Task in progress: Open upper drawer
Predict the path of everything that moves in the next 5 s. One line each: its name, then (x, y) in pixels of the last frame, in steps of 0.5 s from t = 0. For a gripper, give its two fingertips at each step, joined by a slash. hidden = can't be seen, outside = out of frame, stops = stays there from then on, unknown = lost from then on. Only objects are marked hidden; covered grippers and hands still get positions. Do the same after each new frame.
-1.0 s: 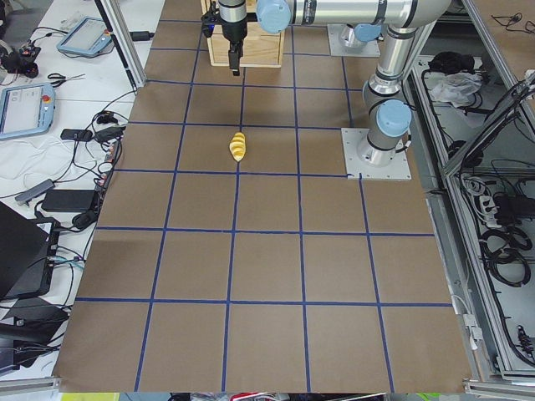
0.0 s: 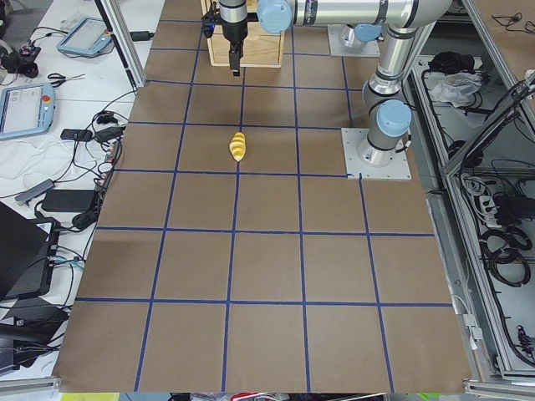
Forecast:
black two-finger gripper: (237, 75)/(236, 72) (237, 78)/(237, 75) (236, 68)/(235, 65) (234, 57)/(233, 54) (233, 47)/(232, 44) (236, 41)/(235, 38) (238, 39)/(237, 36) (238, 40)/(237, 38) (237, 42)/(237, 40) (237, 45)/(236, 42) (234, 52)/(233, 49)

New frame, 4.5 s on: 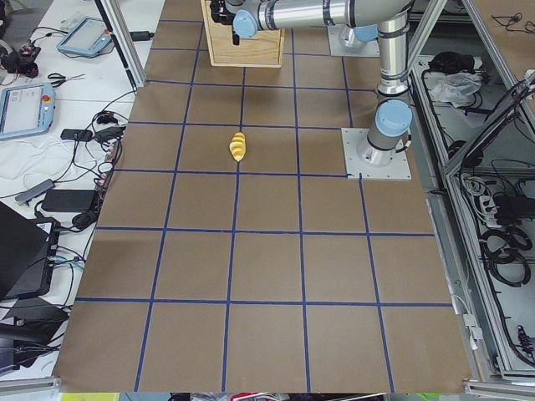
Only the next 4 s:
wooden upper drawer with black handle: (242, 9) (242, 16) (242, 22) (242, 28) (242, 33) (242, 38) stops
black two-finger gripper: (237, 45)/(236, 42) (234, 52)/(233, 49) (231, 59)/(230, 55) (230, 63)/(229, 60) (233, 63)/(232, 60) (235, 63)/(234, 59) (241, 56)/(241, 53) (244, 55)/(244, 52) (243, 61)/(242, 58)

